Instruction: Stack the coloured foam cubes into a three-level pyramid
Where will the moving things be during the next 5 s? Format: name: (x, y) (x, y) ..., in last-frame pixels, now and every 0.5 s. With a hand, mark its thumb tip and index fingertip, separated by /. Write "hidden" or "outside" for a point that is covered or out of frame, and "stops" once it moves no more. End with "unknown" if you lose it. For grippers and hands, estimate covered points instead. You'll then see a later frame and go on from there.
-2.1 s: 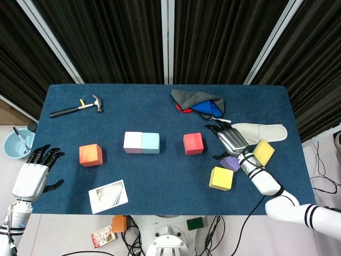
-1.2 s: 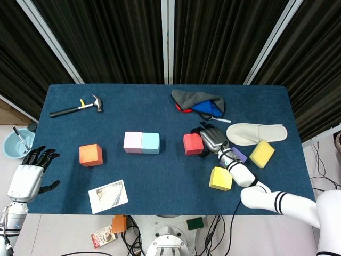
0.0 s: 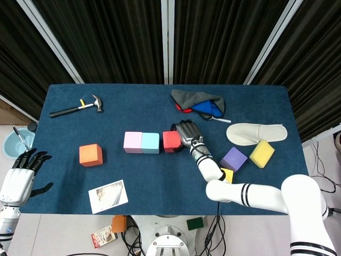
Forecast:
red foam cube: (172, 142) (168, 143) (167, 143) stops
left robot hand: (53, 183)/(52, 157) (54, 182)/(53, 156) (53, 183)/(52, 156) (54, 183)/(53, 156) (54, 183)/(53, 156) (54, 182)/(53, 156) (55, 181)/(55, 154) (55, 180)/(55, 154) (56, 180)/(56, 154) (73, 174)/(76, 144) (87, 171)/(91, 136)
right robot hand: (174, 150)/(171, 129) (170, 151)/(168, 131) (168, 151)/(166, 131) (167, 151)/(165, 131) (166, 151)/(164, 130) (170, 151)/(166, 126) (180, 149)/(173, 116) (179, 144)/(171, 113) (176, 145)/(169, 113) (195, 141)/(191, 108) (239, 151)/(238, 112)

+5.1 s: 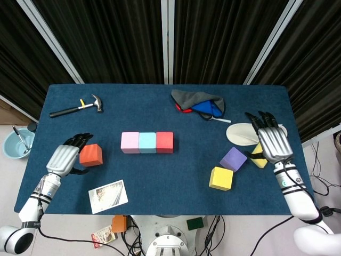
orange foam cube: (91, 155) (91, 155) (91, 150) (109, 133) (127, 131) (134, 135) stops
left robot hand: (88, 171)/(93, 135) (89, 168)/(96, 138) (92, 159)/(95, 138) (110, 143)/(113, 120) (128, 141)/(133, 117) (135, 145)/(140, 122) stops
right robot hand: (245, 153)/(245, 113) (253, 162)/(257, 123) (254, 162)/(259, 123) (260, 160)/(267, 121) (262, 161)/(270, 121) stops

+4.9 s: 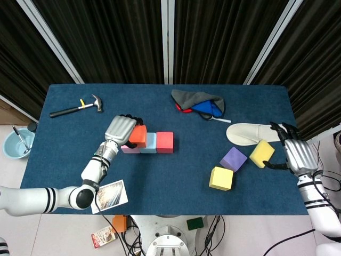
yellow foam cube: (221, 179) (221, 179) (221, 179) (221, 179) (221, 179) (221, 179) (217, 176) (203, 162) (183, 141) (166, 136) (165, 135)
left robot hand: (137, 145)/(143, 123) (138, 146)/(143, 123) (138, 146)/(145, 120) (130, 147)/(137, 114) (113, 148)/(117, 114) (105, 150)/(107, 115) (99, 151)/(98, 116) (93, 156)/(92, 121) (86, 161)/(87, 127) (85, 162)/(86, 129) (85, 163)/(84, 130)
right robot hand: (263, 162)/(270, 122) (262, 162)/(269, 122) (262, 162)/(268, 123) (259, 171)/(257, 135) (250, 183)/(234, 155) (235, 184)/(215, 163) (223, 182)/(207, 166) (208, 169)/(197, 150) (190, 150)/(183, 125) (170, 145)/(163, 119) (166, 145)/(159, 117)

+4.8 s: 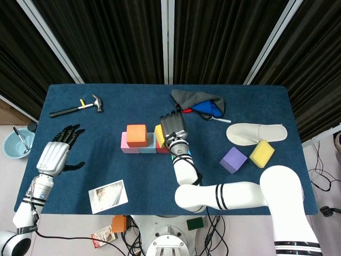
yellow foam cube: (165, 135) (165, 135) (165, 135) (165, 135) (164, 132) (163, 134) (161, 135) (159, 136) (156, 136) (155, 136) (154, 136)
right robot hand: (166, 145)/(161, 119) (165, 144)/(156, 115) (174, 141)/(161, 117) (177, 140)/(161, 118) (175, 139)/(162, 115) (173, 143)/(165, 117) (169, 144)/(163, 118) (165, 145)/(160, 119) (161, 145)/(157, 119) (158, 145)/(154, 119) (157, 145)/(153, 119)

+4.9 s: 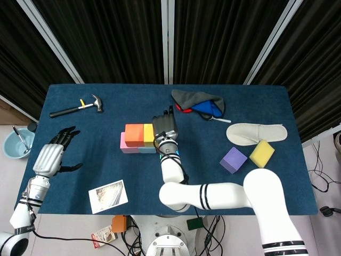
purple foam cube: (233, 160) (233, 160) (233, 160) (233, 160) (233, 160) (233, 160) (233, 160) (233, 160) (233, 160) (233, 160) (222, 155)
left robot hand: (82, 164)/(80, 131) (83, 164)/(80, 131) (83, 164)/(80, 131) (83, 164)/(80, 131) (82, 163)/(80, 131) (82, 163)/(79, 130) (82, 162)/(79, 130) (84, 163)/(82, 129) (89, 164)/(88, 130) stops
right robot hand: (157, 145)/(153, 118) (157, 145)/(153, 119) (157, 144)/(152, 117) (178, 146)/(173, 113) (181, 141)/(176, 109) (173, 136)/(166, 108) (177, 137)/(169, 108) (203, 145)/(194, 114) (248, 163)/(234, 134) (244, 166)/(229, 145) (230, 161)/(215, 143)

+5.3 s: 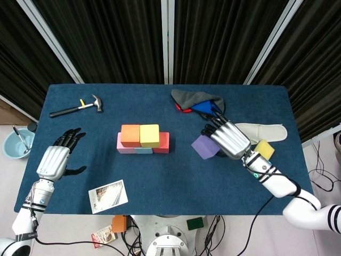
purple foam cube: (206, 146) (175, 128) (143, 131) (138, 132) (139, 132) (139, 132) (139, 129) (140, 125) (138, 127) stops
left robot hand: (86, 167)/(86, 133) (87, 167)/(87, 134) (86, 165)/(84, 132) (83, 165)/(81, 132) (82, 166)/(79, 133) (81, 165)/(78, 132) (80, 166)/(76, 133) (81, 167)/(77, 134) stops
right robot hand: (217, 154)/(202, 132) (182, 137)/(169, 110) (151, 139)/(133, 114) (145, 139)/(126, 113) (150, 136)/(126, 111) (152, 135)/(129, 112) (150, 135)/(132, 111) (148, 133)/(137, 107) (142, 135)/(135, 109) (141, 137)/(135, 110) (140, 137)/(135, 110)

